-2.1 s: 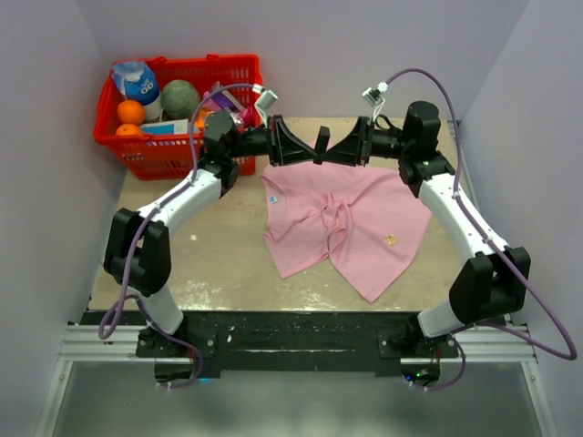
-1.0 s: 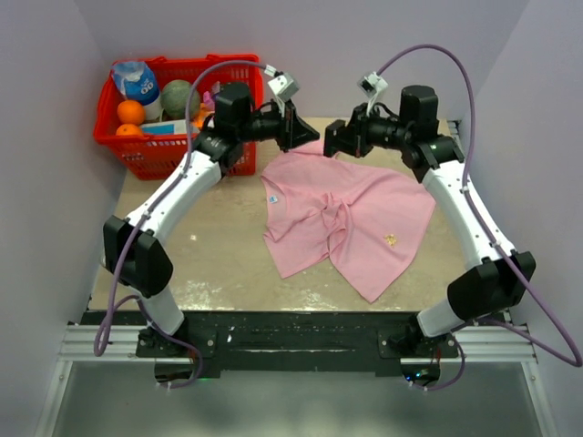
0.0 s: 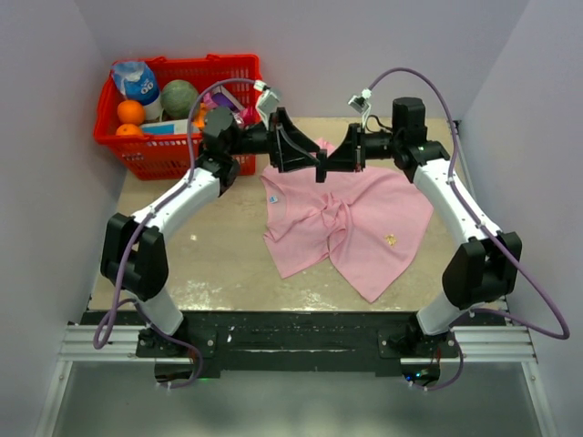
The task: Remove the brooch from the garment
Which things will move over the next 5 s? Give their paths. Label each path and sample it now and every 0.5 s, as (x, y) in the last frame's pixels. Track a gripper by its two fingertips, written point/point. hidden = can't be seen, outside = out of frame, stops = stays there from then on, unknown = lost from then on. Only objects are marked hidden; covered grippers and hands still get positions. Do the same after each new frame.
robot's left gripper: (319, 149)/(319, 161) (309, 146)/(311, 156) (319, 155)/(320, 161) (316, 155)/(316, 159) (315, 157)/(315, 159) (317, 153)/(317, 154) (316, 158)/(316, 159) (306, 141)/(305, 147) (319, 147)/(318, 157) (321, 153)/(321, 153) (317, 153)/(317, 153)
robot's right gripper: (319, 167)/(319, 167) (317, 163)/(317, 163) (314, 163)/(315, 163) (312, 164)/(312, 164) (311, 166)/(311, 166) (314, 165)/(314, 165) (320, 169)/(320, 169) (333, 169)/(333, 168) (323, 161)/(323, 161) stops

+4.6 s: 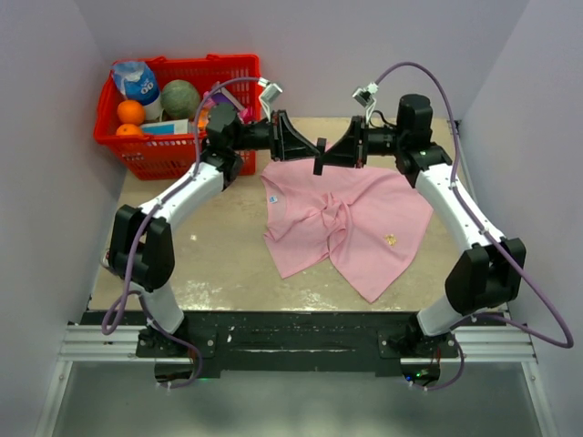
black hinged display box: (320, 157) (320, 159) (319, 162) (320, 163) (316, 158) (316, 154) (323, 159) (331, 163) (333, 159) (344, 175) (365, 204)
robot's left gripper: (321, 152)/(321, 152) (317, 153)/(317, 153) (308, 149)/(308, 149) (299, 144)/(299, 144) (303, 148)/(303, 148) (305, 146)/(305, 146) (312, 156)/(312, 156) (319, 158)/(319, 158) (321, 153)/(321, 154) (325, 151)/(325, 151) (360, 184)/(360, 185)
robot's right gripper: (317, 161)/(318, 161) (321, 163)/(321, 163) (335, 164)/(335, 164) (342, 173)/(342, 172) (340, 182)/(340, 182) (341, 181)/(341, 181) (342, 157)/(351, 144) (340, 177)/(353, 164) (336, 174)/(341, 167) (344, 172)/(355, 163) (386, 167)/(401, 157)

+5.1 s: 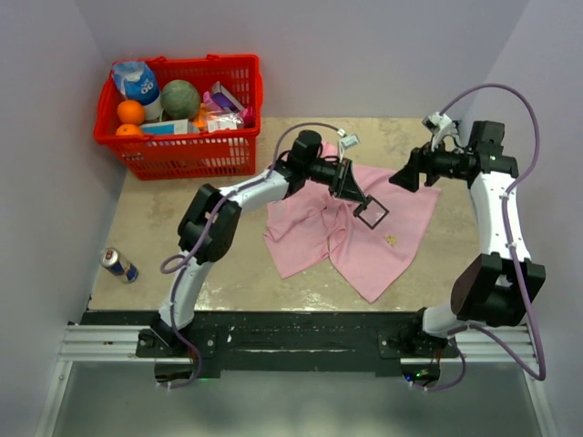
black hinged display box: (371, 212) (368, 233) (364, 239) (363, 239) (362, 234) (358, 222) (399, 194) (433, 186) (435, 196) (429, 203) (425, 206)
small gold brooch: (391, 239) (391, 239) (391, 239) (391, 239) (391, 239) (391, 239) (391, 239) (385, 239) (349, 243) (336, 246) (335, 247)
pink garment: (344, 217) (344, 217) (344, 217) (344, 217) (344, 217) (344, 217) (344, 217) (341, 215) (323, 216) (316, 217) (315, 218)
robot's left gripper: (366, 200)/(366, 200) (369, 220)/(369, 220) (366, 227)/(366, 228) (365, 228)/(365, 228) (360, 219)/(363, 220) (336, 181)/(336, 181) (341, 206)/(341, 206) (344, 233)/(344, 233) (287, 234)/(287, 234) (284, 238)/(284, 238) (283, 239)/(283, 239)
robot's right gripper: (390, 179)/(404, 167) (394, 230)/(400, 207) (381, 240)/(377, 214) (364, 241)/(358, 221) (362, 230)/(361, 226) (365, 213)/(365, 210) (408, 175)/(409, 173) (446, 178)/(448, 176) (443, 187)/(444, 184) (433, 197)/(433, 195) (432, 208)/(434, 181)

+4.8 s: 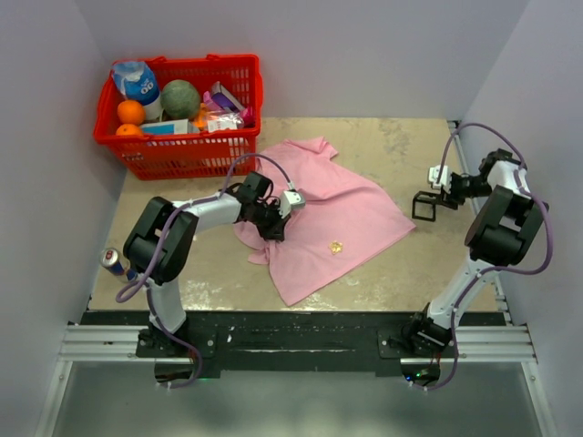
small gold brooch: (335, 247) (335, 247) (335, 247) (335, 247) hidden hidden hidden (332, 203) (329, 205) (321, 209) (319, 213)
robot's left gripper: (283, 239)/(283, 239) (285, 235)/(286, 237) (303, 196)/(308, 206) (254, 175)/(264, 180) (246, 172)/(257, 179) (248, 174)/(257, 180) (248, 174)/(258, 180) (263, 180)/(272, 193) (309, 202)/(309, 214) (320, 214)/(319, 226) (319, 207)/(317, 218)
robot's right gripper: (432, 202)/(434, 188) (434, 208)/(436, 179) (384, 213)/(387, 185) (324, 255)/(316, 243) (331, 245)/(325, 239) (339, 245)/(333, 240) (339, 247)/(337, 244) (334, 230)/(334, 230) (328, 209)/(328, 209) (324, 207)/(324, 207) (323, 211)/(323, 211)

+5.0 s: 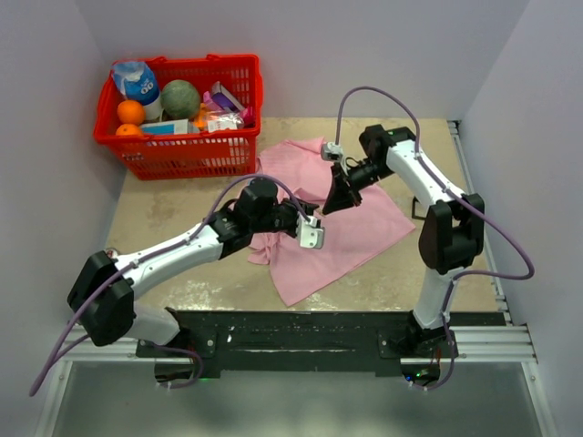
small gold brooch: (319, 213) (318, 214) (315, 202) (323, 202) (353, 205) (412, 210) (429, 217) (436, 211) (426, 209) stops
robot's left gripper: (318, 207)/(317, 217) (316, 215)/(316, 216) (314, 204)/(314, 204) (323, 207)/(323, 207) (319, 200)/(321, 207) (320, 188)/(322, 194) (321, 187)/(323, 193) (319, 193)/(321, 199) stops
robot's right gripper: (323, 212)/(323, 212) (321, 216)/(320, 215) (338, 230)/(338, 202) (325, 209)/(325, 202) (340, 200)/(340, 200) (422, 213)/(422, 213) (430, 223)/(430, 223) (437, 216)/(437, 216) (428, 213)/(428, 213) (421, 208)/(423, 211) (424, 208)/(427, 213)

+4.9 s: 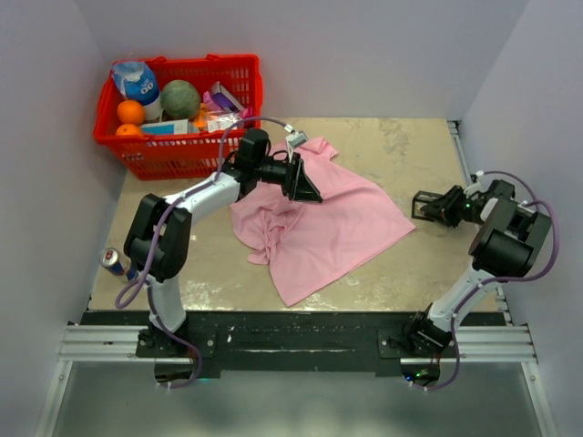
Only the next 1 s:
robot's left gripper: (319, 193)/(322, 199) (319, 193)/(323, 199) (314, 175)/(323, 190)
robot's right gripper: (422, 208)/(425, 212) (427, 203)/(442, 217) (430, 171)/(461, 176)

